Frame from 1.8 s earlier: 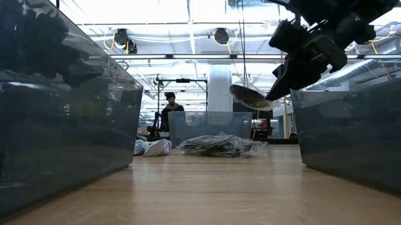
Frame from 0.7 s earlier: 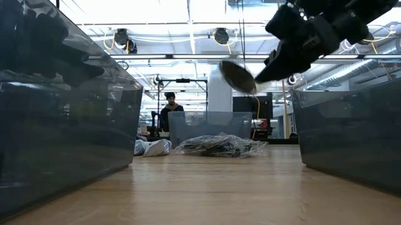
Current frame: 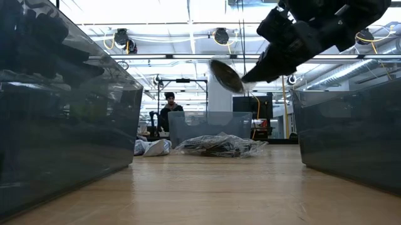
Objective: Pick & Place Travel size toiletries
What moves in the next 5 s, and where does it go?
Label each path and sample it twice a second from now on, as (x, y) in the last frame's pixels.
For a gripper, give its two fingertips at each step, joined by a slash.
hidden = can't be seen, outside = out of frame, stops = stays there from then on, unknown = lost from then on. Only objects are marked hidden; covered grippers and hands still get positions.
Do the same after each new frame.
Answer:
bagged dark round compact: (227, 76) (222, 71) (213, 74) (204, 94) (207, 110) (210, 114) (210, 125) (209, 136) (209, 141) stops
robot's right gripper: (242, 79)/(242, 79) (232, 75)/(232, 75) (222, 68)/(222, 68) (212, 96)/(212, 96) (219, 110)/(219, 110) (220, 113)/(220, 113) (220, 113)/(220, 113) (219, 112)/(220, 113) (216, 87)/(217, 90) (219, 89)/(214, 92) (237, 134)/(229, 137)

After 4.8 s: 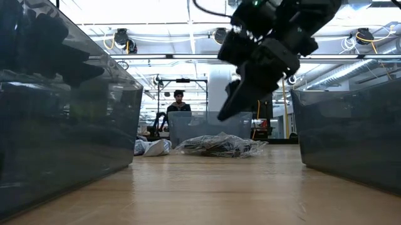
bagged dark flat toiletry: (207, 145) (207, 142) (208, 139) (212, 138) (213, 138) (219, 130) (221, 97) (225, 83) (227, 79) (226, 83) (225, 88)
bagged black oval brush: (236, 148) (234, 148) (233, 148) (231, 148) (233, 148) (242, 148) stops
robot's right gripper: (228, 111)/(221, 117) (239, 147)/(232, 148) (244, 152)/(241, 152) (244, 153)/(244, 153) (245, 153)/(245, 153) (243, 134)/(243, 134) (241, 98)/(241, 98) (248, 81)/(248, 81) (248, 81)/(248, 81) (240, 86)/(240, 87) (237, 92)/(237, 92)

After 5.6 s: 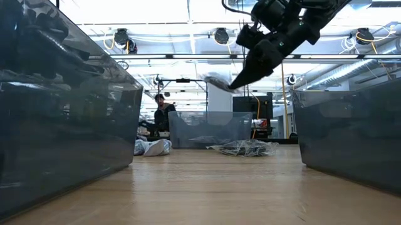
bagged dark flat toiletry: (220, 83) (217, 79) (219, 96) (223, 109) (224, 117) (223, 126) (222, 134) stops
bagged black oval brush: (244, 148) (244, 148) (244, 148) (244, 148) (244, 148) (244, 148) (244, 148) (244, 148) (244, 148) (246, 148) (267, 147)
robot's right gripper: (231, 87)/(231, 87) (228, 82)/(228, 82) (228, 100)/(228, 100) (237, 110)/(237, 110) (235, 111)/(235, 111) (233, 109)/(233, 110) (225, 95)/(224, 96) (237, 88)/(232, 91) (253, 132)/(246, 131) (258, 143)/(249, 142) (288, 152)/(283, 149)

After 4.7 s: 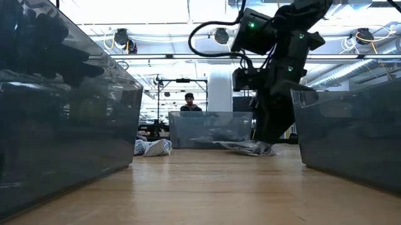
bagged black oval brush: (248, 148) (279, 147) (282, 147) (283, 147) (283, 147) (281, 146) (281, 145) (280, 145) (280, 145) (278, 141) (271, 112)
robot's right gripper: (267, 148)/(260, 145) (300, 149)/(296, 144) (284, 119)/(286, 116) (287, 141)/(286, 139) (291, 151)/(292, 149) (286, 149)/(287, 148) (285, 148)/(285, 148) (282, 147)/(282, 147) (282, 147)/(282, 147) (280, 138)/(280, 138) (272, 108)/(272, 108)

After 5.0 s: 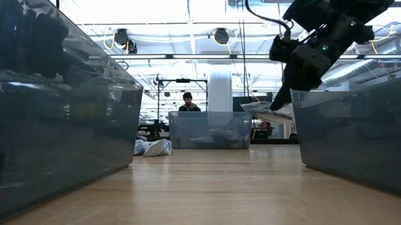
bagged black oval brush: (271, 112) (258, 94) (245, 75) (250, 58) (251, 56) (247, 60) (242, 65) (234, 66) (225, 67) (215, 75) (203, 105)
robot's right gripper: (272, 108)/(272, 108) (259, 94)/(259, 94) (250, 67)/(250, 67) (258, 44)/(258, 44) (260, 42)/(260, 42) (254, 48)/(254, 48) (249, 54)/(249, 54) (242, 54)/(242, 54) (230, 53)/(230, 53) (212, 67)/(212, 67) (205, 102)/(205, 102)

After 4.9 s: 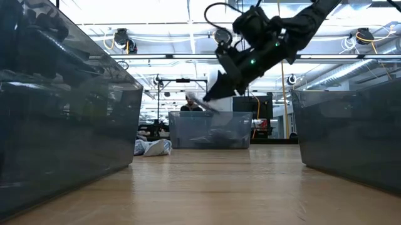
bagged black oval brush: (203, 104) (204, 109) (204, 109) (202, 124) (200, 133) stops
robot's right gripper: (204, 98)/(204, 98) (205, 103)/(205, 103) (205, 103)/(205, 103) (204, 103)/(205, 104) (204, 103)/(205, 104) (204, 94)/(205, 95) (219, 81)/(221, 82) (236, 70)/(236, 71) (266, 68)/(265, 71) (284, 66)/(283, 69) (296, 54)/(294, 58)

